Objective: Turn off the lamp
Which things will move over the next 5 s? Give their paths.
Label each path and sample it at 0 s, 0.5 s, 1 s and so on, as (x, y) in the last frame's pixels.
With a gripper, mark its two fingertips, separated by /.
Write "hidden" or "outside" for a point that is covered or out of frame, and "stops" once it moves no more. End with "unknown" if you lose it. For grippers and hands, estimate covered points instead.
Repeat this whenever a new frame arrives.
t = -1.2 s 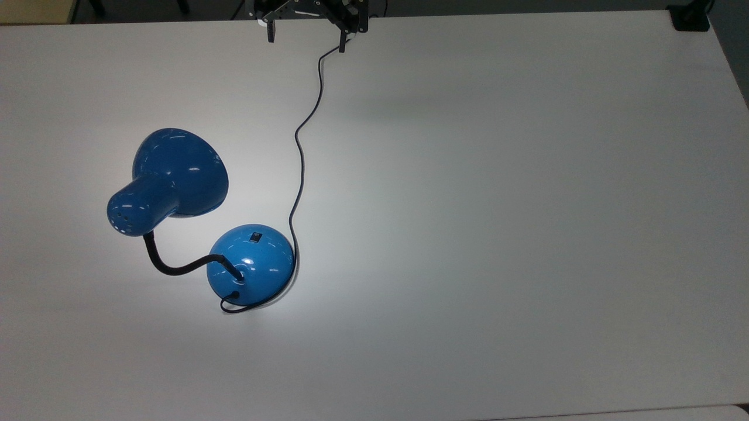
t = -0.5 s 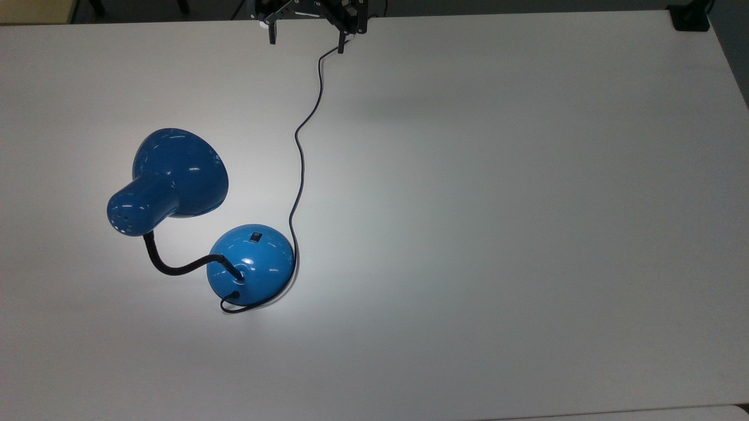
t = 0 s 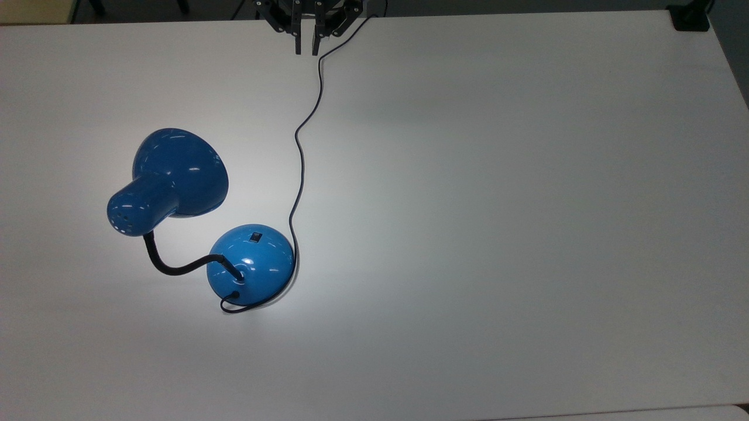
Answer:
black robot gripper: (298, 53)/(315, 55) (301, 72)/(305, 73) (281, 126)/(286, 127) (269, 185)/(273, 188) (259, 221)/(264, 222) (255, 232)/(259, 233) (253, 234)/(258, 237) (256, 227)/(261, 229) (288, 169)/(293, 170) (321, 88)/(337, 90) (300, 43)/(341, 47)

